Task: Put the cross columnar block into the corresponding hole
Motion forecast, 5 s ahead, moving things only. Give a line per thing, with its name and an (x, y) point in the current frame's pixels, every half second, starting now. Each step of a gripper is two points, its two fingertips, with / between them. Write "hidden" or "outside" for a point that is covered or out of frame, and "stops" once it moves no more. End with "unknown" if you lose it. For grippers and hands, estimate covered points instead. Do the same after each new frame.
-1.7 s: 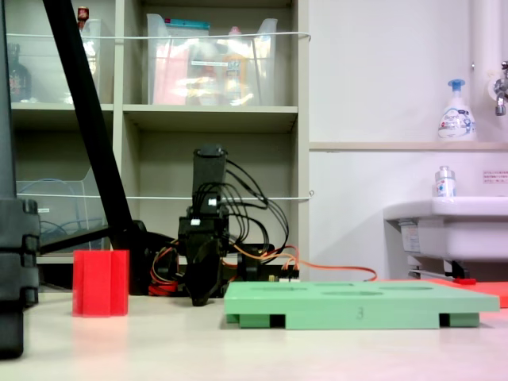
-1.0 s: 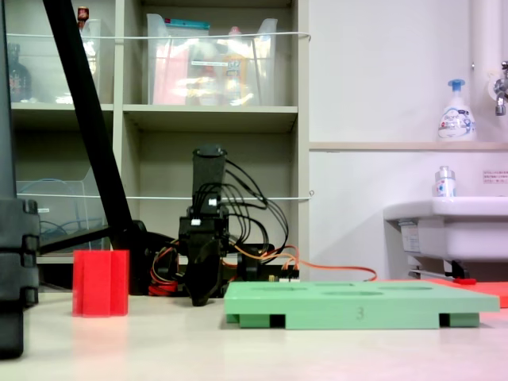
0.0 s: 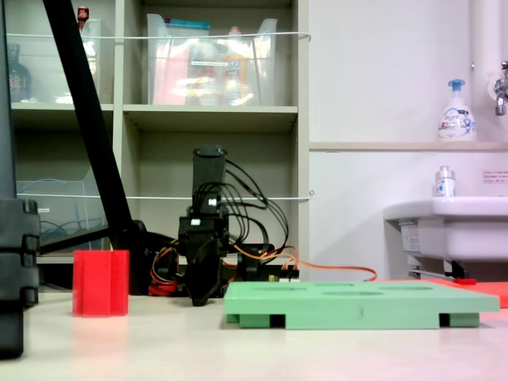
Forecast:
black robot gripper: (198, 302)/(200, 305) (180, 298)/(198, 304) (163, 294)/(197, 303) (143, 281)/(192, 295) (114, 235)/(175, 259) (86, 188)/(159, 222) (55, 217)/(133, 257) (46, 229)/(127, 268) (41, 241)/(126, 276) (53, 246)/(127, 273) (65, 251)/(127, 270)

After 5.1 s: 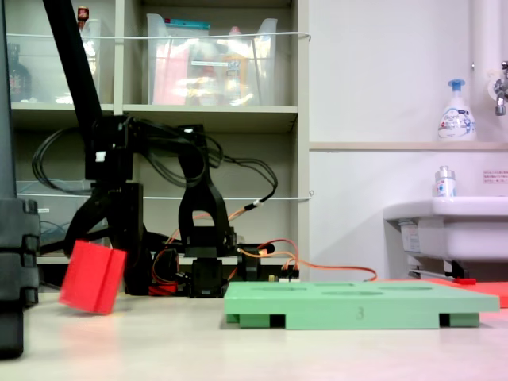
red cross-shaped block: (93, 277) (152, 264) (211, 251) (271, 237) (274, 246) (279, 253) (282, 261) (280, 276) (277, 283) stops
black robot gripper: (67, 252)/(127, 270) (126, 242)/(185, 255) (184, 232)/(244, 241) (243, 221)/(302, 226) (247, 230)/(307, 235) (252, 238)/(312, 242) (255, 246)/(316, 252) (250, 248)/(319, 258) (235, 194)/(316, 206) (199, 162)/(223, 103) (182, 150)/(161, 93)

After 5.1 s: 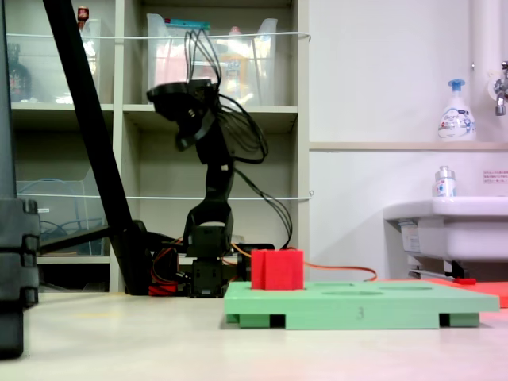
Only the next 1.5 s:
black robot gripper: (180, 148)/(151, 96) (194, 243)/(184, 225) (202, 301)/(204, 303) (203, 303)/(206, 305)

